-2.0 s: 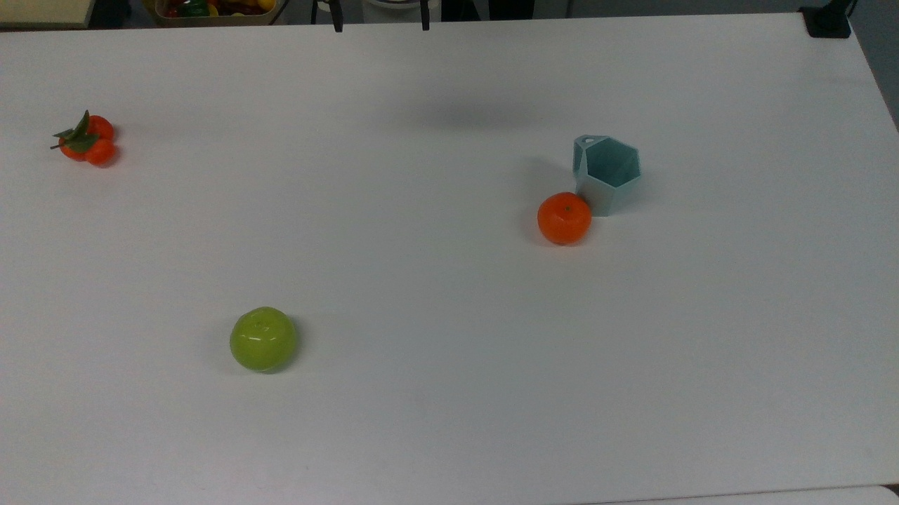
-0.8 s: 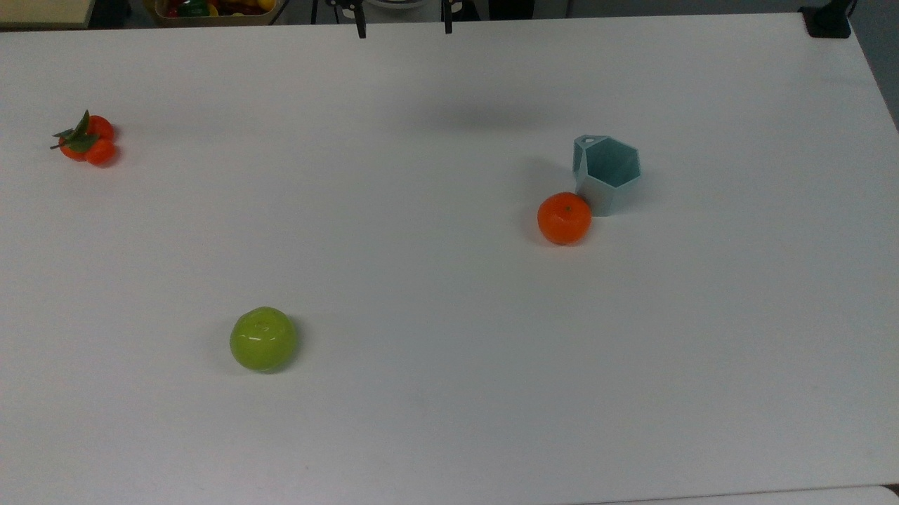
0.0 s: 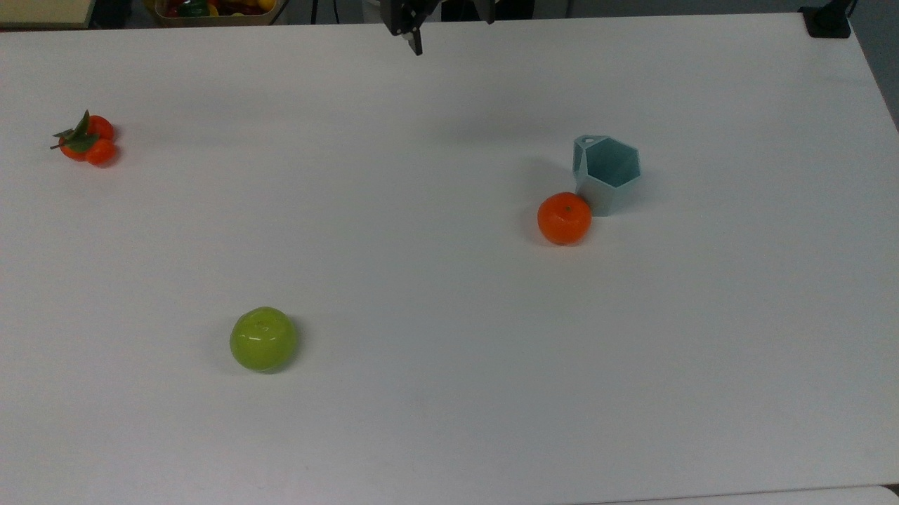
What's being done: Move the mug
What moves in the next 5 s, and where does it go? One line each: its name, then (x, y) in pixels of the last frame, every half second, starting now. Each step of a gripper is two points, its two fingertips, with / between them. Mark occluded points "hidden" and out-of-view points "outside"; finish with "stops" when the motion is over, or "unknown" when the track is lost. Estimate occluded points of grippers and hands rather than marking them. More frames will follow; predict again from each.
teal hexagonal mug: (605, 174) (605, 174) (605, 174) (605, 174) (605, 174) (605, 174) (605, 174) (604, 174) (608, 179) (620, 176) (626, 146)
gripper: (418, 46)/(484, 20) (472, 44)/(529, 13) (514, 82)/(568, 55) (546, 114)/(598, 89) (554, 129)/(604, 103) (549, 155)/(595, 134) (564, 158)/(589, 146) (568, 162)/(589, 152) (575, 161)/(587, 155) (585, 156)/(597, 150) (594, 126)/(608, 121)

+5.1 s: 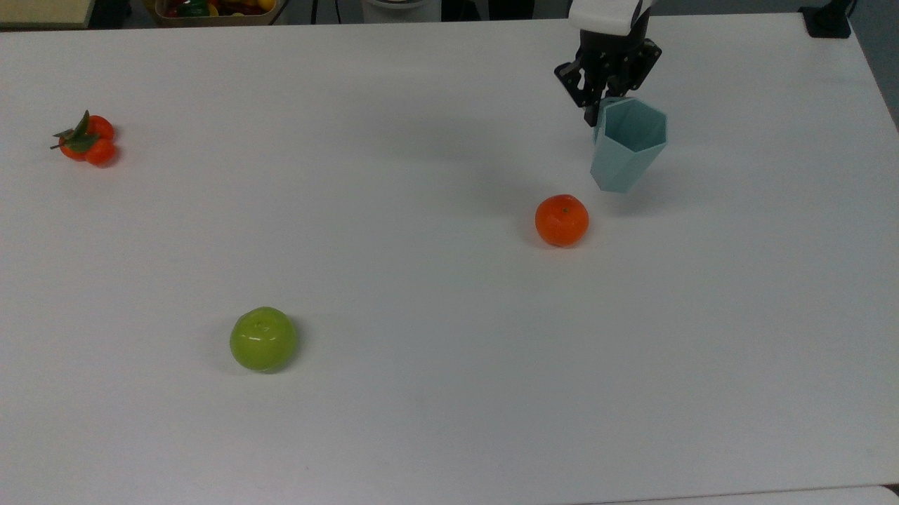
teal hexagonal mug: (627, 143) (556, 125) (461, 120) (400, 120) (376, 137) (358, 159) (354, 166) stops
gripper: (593, 121)/(607, 116) (536, 94)/(553, 91) (438, 90)/(456, 87) (374, 90)/(391, 86) (363, 108)/(378, 105) (342, 136)/(357, 134) (342, 142)/(357, 140) (329, 142)/(370, 136) (315, 128)/(375, 122) (304, 55)/(376, 57) (335, 18)/(411, 20)

